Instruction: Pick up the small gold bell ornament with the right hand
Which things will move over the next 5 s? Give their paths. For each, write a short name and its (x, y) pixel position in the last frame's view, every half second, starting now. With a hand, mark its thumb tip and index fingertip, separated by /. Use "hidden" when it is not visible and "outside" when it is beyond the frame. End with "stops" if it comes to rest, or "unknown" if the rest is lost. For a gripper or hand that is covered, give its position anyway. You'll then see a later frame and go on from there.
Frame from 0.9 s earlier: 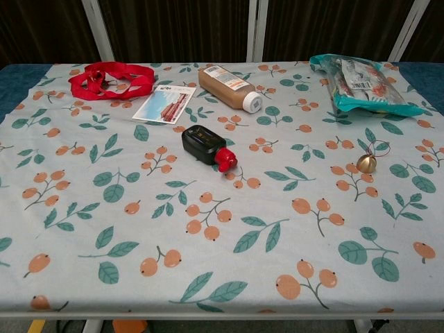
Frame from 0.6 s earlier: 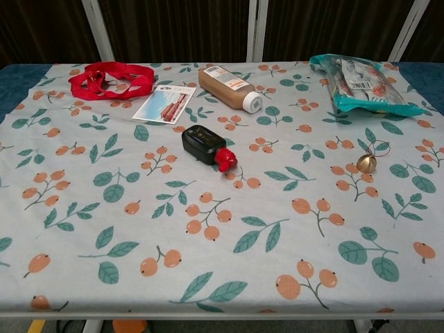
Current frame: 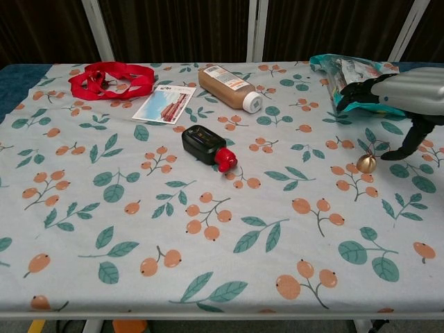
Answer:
small gold bell ornament: (367, 163) (367, 163) (367, 163) (367, 163) (367, 163) (367, 163) (367, 163) (365, 163) (364, 159) (363, 116) (372, 92)
right robot hand: (382, 157)/(338, 111) (367, 156)/(338, 133) (368, 156)/(349, 141) (371, 157)/(358, 145) (371, 157)/(362, 148) (370, 158)/(364, 152) (372, 157)/(369, 153) (372, 156)/(369, 153) (371, 152)/(370, 149) (371, 111)/(370, 107) (381, 87)/(380, 83)

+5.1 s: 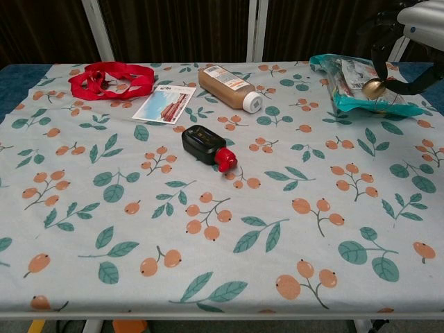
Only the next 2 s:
small gold bell ornament: (374, 89) (371, 128) (371, 152) (371, 161) (370, 162)
right robot hand: (384, 83)/(383, 79) (381, 122)/(379, 118) (378, 146)/(376, 142) (378, 156)/(377, 152) (397, 147)/(368, 110)

